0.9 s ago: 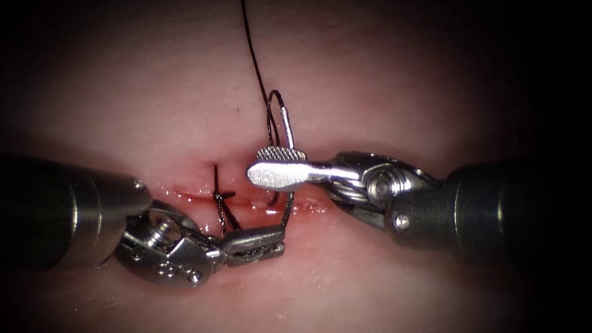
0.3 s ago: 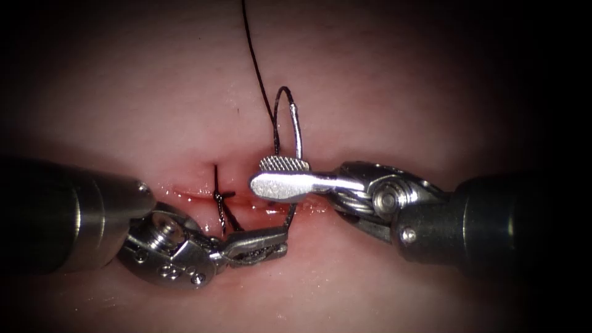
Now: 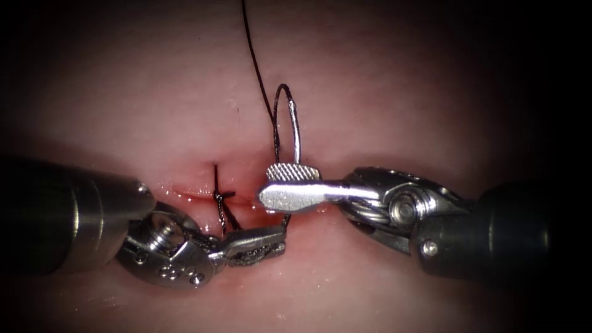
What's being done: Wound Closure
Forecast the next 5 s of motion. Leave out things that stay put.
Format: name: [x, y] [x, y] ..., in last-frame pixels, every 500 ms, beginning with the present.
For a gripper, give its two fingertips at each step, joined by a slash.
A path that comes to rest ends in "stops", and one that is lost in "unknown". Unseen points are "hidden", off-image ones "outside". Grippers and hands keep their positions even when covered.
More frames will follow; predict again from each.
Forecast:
curved metal suture needle: [292, 182] [289, 188] [288, 193] [290, 196] [291, 200] [292, 202] [293, 203] [290, 198] [333, 188] stops
left gripper: [284, 231]/[285, 247] [287, 235]/[286, 248] [289, 237]/[286, 250] [291, 240]/[287, 251] [293, 243]/[288, 253] [294, 244]/[289, 254] [295, 244]/[290, 255] [297, 240]/[291, 252] [255, 194]/[260, 245] [265, 196]/[265, 252] [273, 191]/[270, 249]
right gripper: [259, 196]/[267, 172] [290, 195]/[295, 169] [297, 190]/[303, 164] [289, 183]/[298, 158] [280, 176]/[293, 152] [268, 177]/[284, 153] [254, 179]/[274, 156] [252, 171]/[261, 159] [293, 145]/[299, 136] [294, 138]/[299, 126] [296, 128]/[300, 114]

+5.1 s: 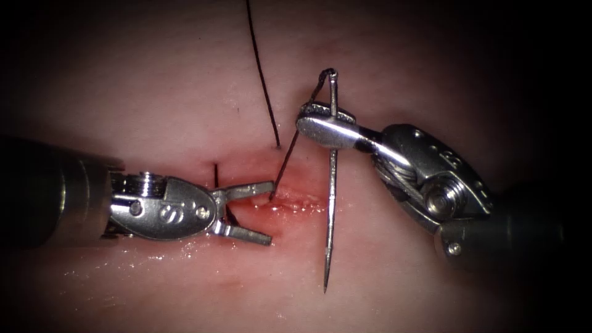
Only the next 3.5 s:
curved metal suture needle: [333, 181] [333, 141] [332, 140] [332, 144] [333, 153] [331, 160] stops
black suture thread: [282, 107] [289, 93] [289, 93] [287, 93] [286, 93] [284, 96] [277, 93] [271, 91]
left gripper: [274, 186]/[271, 241] [264, 201]/[260, 241] [265, 209]/[264, 221] [270, 202]/[267, 208] [270, 196]/[267, 202] [274, 197]/[268, 207] [271, 196]/[264, 213] [269, 195]/[261, 217]
right gripper: [297, 124]/[302, 110] [300, 71]/[303, 58] [300, 70]/[303, 56] [300, 76]/[304, 62] [300, 85]/[304, 71] [298, 95]/[302, 80] stops

